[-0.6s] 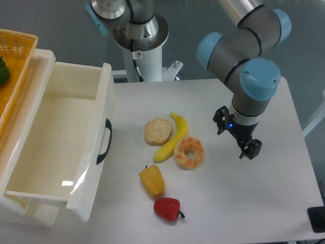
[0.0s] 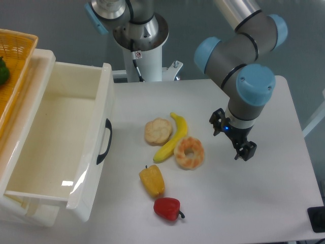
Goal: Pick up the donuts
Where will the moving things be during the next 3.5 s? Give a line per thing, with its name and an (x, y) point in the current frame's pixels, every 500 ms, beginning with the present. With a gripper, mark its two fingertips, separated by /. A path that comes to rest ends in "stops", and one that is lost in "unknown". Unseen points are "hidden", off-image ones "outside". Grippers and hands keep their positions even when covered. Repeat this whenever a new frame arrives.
glazed ring donut: (189, 153) (189, 153) (189, 153) (189, 153) (188, 152) (188, 150) (189, 150) (204, 157)
gripper: (238, 157)/(218, 135) (224, 152)/(205, 132) (208, 152)/(191, 132) (201, 151)/(186, 131) (191, 146)/(180, 130) (185, 139)/(181, 133) (185, 137)/(185, 137) (201, 143)/(201, 143)

